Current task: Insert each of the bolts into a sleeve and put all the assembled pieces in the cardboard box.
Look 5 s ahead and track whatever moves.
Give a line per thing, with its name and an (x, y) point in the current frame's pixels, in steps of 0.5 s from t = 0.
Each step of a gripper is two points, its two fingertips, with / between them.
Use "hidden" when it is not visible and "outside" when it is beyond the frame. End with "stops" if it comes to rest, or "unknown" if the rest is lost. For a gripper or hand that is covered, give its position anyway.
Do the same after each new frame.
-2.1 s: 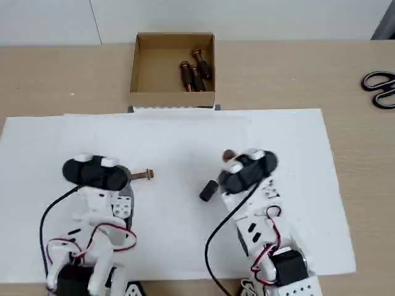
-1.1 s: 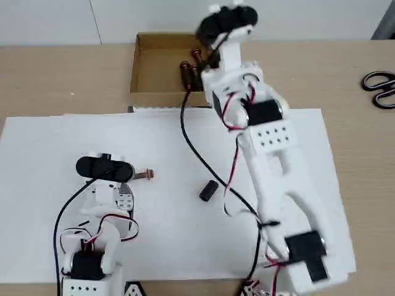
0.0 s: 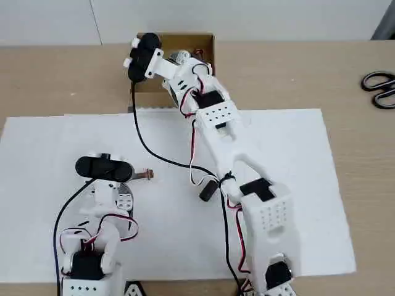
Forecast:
copper bolt: (133, 176) (133, 176) (133, 176) (133, 176) (133, 176) (133, 176) (133, 176) (132, 176) (132, 176) (126, 176) (122, 175)
white paper sheet: (156, 188) (156, 188) (156, 188) (156, 188) (156, 188) (156, 188) (155, 188) (154, 188) (153, 188) (147, 188) (143, 187)
left gripper: (122, 171)/(127, 171) (122, 171)/(127, 171) (116, 171)/(121, 171) (110, 171)/(115, 171) (109, 171)/(114, 171) (109, 171)/(114, 171) (109, 171)/(114, 171) (109, 171)/(114, 171) (109, 171)/(114, 171) (109, 171)/(114, 171) (104, 168)/(109, 168)
right gripper: (169, 72)/(177, 53) (183, 78)/(195, 64) (197, 118)/(213, 107) (211, 157)/(230, 150) (206, 182)/(226, 179) (198, 188)/(220, 186) (199, 189)/(219, 189) (200, 190)/(217, 191) (201, 190)/(215, 194) (196, 175)/(208, 177) (218, 165)/(230, 166)

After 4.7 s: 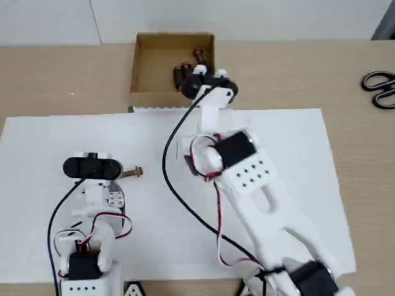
black sleeve: hidden hidden hidden (310, 171) (309, 176) (317, 178) (317, 178) (317, 178) (312, 179) (290, 183) (268, 188)
left gripper: (109, 171)/(114, 171) (101, 166)/(106, 166) (94, 161)/(99, 162) (102, 166)/(110, 175) (120, 165)/(130, 182) (123, 163)/(133, 178) (124, 165)/(132, 177) (125, 167)/(130, 176) (125, 166)/(129, 173) (125, 155)/(130, 160) (124, 144)/(132, 148)
right gripper: (192, 165)/(204, 165) (235, 165)/(247, 167) (277, 165)/(291, 168) (300, 173)/(315, 177) (299, 175)/(315, 181) (308, 175)/(323, 181) (308, 175)/(323, 181) (308, 175)/(323, 181) (304, 176)/(318, 182) (281, 180)/(296, 183) (259, 185)/(274, 184)

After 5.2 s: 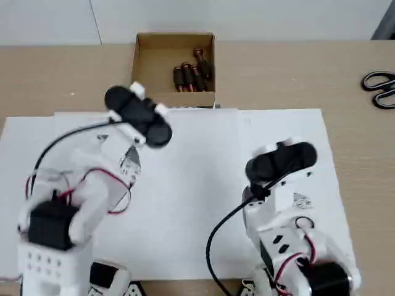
copper bolt: hidden (117, 162) (131, 156) (151, 160) (159, 163) (165, 171) (170, 185) (175, 187) (179, 189) (192, 179) (233, 147)
black sleeve: (259, 190) hidden (192, 193) (187, 187) (186, 185) (181, 187) hidden (180, 192) (182, 192) (186, 188) hidden
left gripper: (124, 140)/(133, 143) (111, 157)/(124, 156) (122, 151)/(134, 146) (143, 154)/(154, 149) (151, 157)/(161, 152) (158, 164)/(168, 160) (167, 180)/(179, 179) (167, 183)/(184, 192) (157, 181)/(177, 196) (141, 174)/(147, 175) (120, 169)/(125, 169)
right gripper: (250, 186)/(265, 184) (230, 188)/(242, 183) (188, 198)/(197, 189) (181, 191)/(191, 179) (178, 188)/(187, 175) (173, 192)/(182, 178) (173, 193)/(182, 179) (173, 193)/(183, 179) (174, 191)/(184, 177) (186, 181)/(196, 169) (225, 151)/(238, 147)

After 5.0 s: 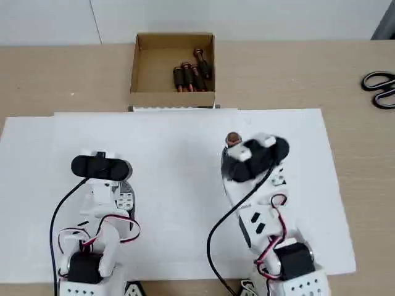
black sleeve: (178, 77) (178, 77) (178, 77) hidden hidden hidden (152, 94) stops
copper bolt: (233, 147) hidden hidden hidden (177, 62) (176, 63) (180, 63) stops
right gripper: (225, 151)/(238, 147) (208, 75)/(221, 70) (182, 57)/(193, 52) (170, 59)/(182, 47) (170, 57)/(184, 37) (179, 48)/(196, 32) (217, 68)/(237, 59) (264, 120)/(278, 119) (256, 166)/(264, 165) (251, 178)/(257, 176) (250, 178)/(256, 176)

